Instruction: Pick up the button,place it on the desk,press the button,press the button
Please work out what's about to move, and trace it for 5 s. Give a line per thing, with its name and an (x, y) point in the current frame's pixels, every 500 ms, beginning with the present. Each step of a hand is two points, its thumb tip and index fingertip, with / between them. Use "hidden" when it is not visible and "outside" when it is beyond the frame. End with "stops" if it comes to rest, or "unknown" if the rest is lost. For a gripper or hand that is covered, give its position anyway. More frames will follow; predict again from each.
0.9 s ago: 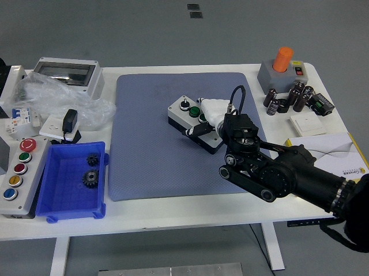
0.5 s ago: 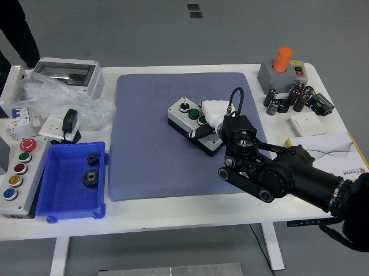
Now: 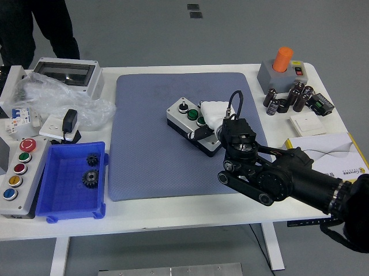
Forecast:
grey four-button control box: (195, 127) (193, 128) (181, 135) (177, 141) (178, 144) (182, 145) stops
white five-fingered robot hand: (187, 136)/(198, 105) (187, 139)/(194, 106) (178, 147)/(177, 114) (176, 154)/(170, 121) (177, 158)/(170, 125) (181, 158)/(175, 126) (182, 156)/(174, 125) (181, 155)/(171, 123) (184, 157)/(168, 118) (172, 157)/(161, 112) (157, 152)/(152, 107)
human hand on the left: outside (25, 15)/(24, 21) (101, 38)/(102, 45) (130, 33)/(127, 40) (146, 28)/(144, 33) (152, 32)/(150, 38) (150, 31)/(147, 36) (153, 31)/(150, 37) (151, 29)/(150, 34) (139, 23)/(139, 28) (145, 26)/(144, 31)
human hand on the right: outside outside outside outside (276, 47)/(289, 57) (281, 51)/(292, 60) (285, 56)/(302, 68) (273, 53)/(286, 57) (248, 53)/(253, 55) (221, 58)/(225, 62) (223, 61)/(228, 64)

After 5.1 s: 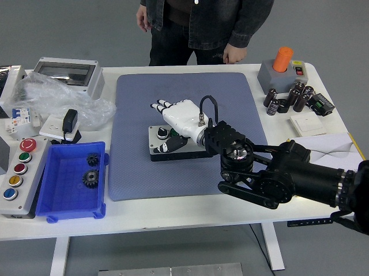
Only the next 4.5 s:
white five-fingered robot hand: (154, 151)/(150, 106) (162, 146)/(160, 101) (199, 142)/(196, 96) (222, 148)/(211, 113) (221, 150)/(205, 130) (222, 152)/(205, 131) (213, 129)/(196, 104) (222, 103)/(220, 64) (271, 100)/(257, 73) (294, 89)/(268, 85)
human hand on the left: (148, 26)/(146, 32) (145, 29)/(143, 35) (137, 20)/(136, 26) outside outside outside outside outside outside outside
human hand on the right: (225, 61)/(229, 64) (225, 61)/(230, 64) (221, 59)/(225, 64) (177, 55)/(182, 60) (77, 39)/(82, 43) outside outside outside outside outside

